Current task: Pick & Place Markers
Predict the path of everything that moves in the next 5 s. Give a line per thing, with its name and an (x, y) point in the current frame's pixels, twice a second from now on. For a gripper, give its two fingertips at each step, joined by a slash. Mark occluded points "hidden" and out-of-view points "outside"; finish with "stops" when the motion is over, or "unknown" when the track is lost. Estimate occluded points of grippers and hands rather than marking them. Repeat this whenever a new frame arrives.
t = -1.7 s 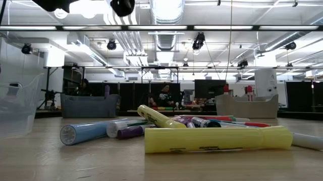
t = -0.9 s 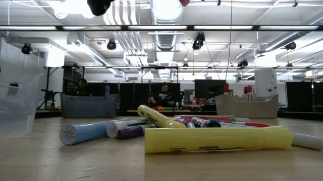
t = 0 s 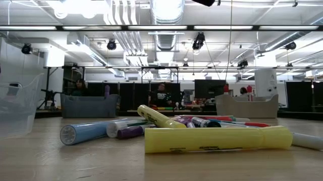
pink highlighter: hidden hidden (208, 1) (205, 1) (205, 1) (206, 1) hidden hidden hidden (189, 2) (155, 20)

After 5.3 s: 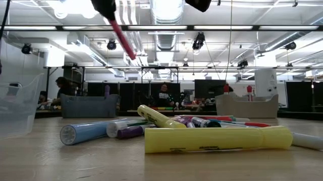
pink highlighter: (121, 38) (98, 60) (89, 71) (90, 81) (91, 86) (89, 89) (86, 93) (83, 98) stops
robot's left gripper: (114, 24)/(113, 21) (95, 47)/(96, 46) (86, 59)/(88, 58) (93, 70)/(95, 69) (89, 74)/(91, 74) (86, 78)/(89, 77) (82, 84)/(85, 84) (83, 85)/(85, 85) stops

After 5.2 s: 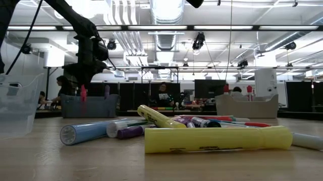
robot's left gripper: (82, 88)/(85, 87) (82, 88)/(85, 87) (82, 88)/(85, 87) (80, 89)/(83, 88) (79, 90)/(84, 89) (79, 89)/(84, 89) (85, 76)/(90, 75) (90, 64)/(95, 62) (106, 51)/(110, 48) (124, 36)/(125, 30) (136, 23)/(135, 12)
robot's right gripper: outside outside outside outside outside outside outside outside outside outside (205, 0)/(201, 12)

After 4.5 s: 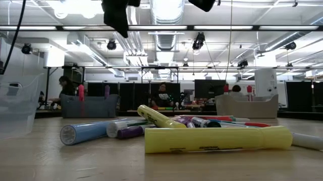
robot's left gripper: (124, 36)/(125, 30) (136, 23)/(135, 12) (132, 14)/outside outside (132, 12)/outside (144, 7)/outside outside (158, 54)/(156, 41) (168, 79)/(169, 72) (170, 107)/(172, 105) (169, 114)/(170, 112)
robot's right gripper: outside (205, 0)/(201, 12) (209, 18)/(205, 29) (213, 22)/(206, 33) (230, 61)/(220, 69) (239, 52)/(228, 61) outside/(240, 7) outside outside stops

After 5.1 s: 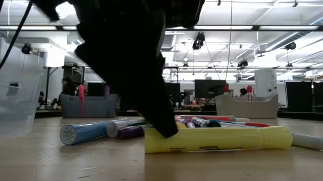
robot's left gripper: (166, 118)/(166, 117) (160, 131)/(159, 134) (162, 130)/(162, 131) (165, 80)/(164, 79) (152, 6)/(154, 2) outside outside outside outside outside outside

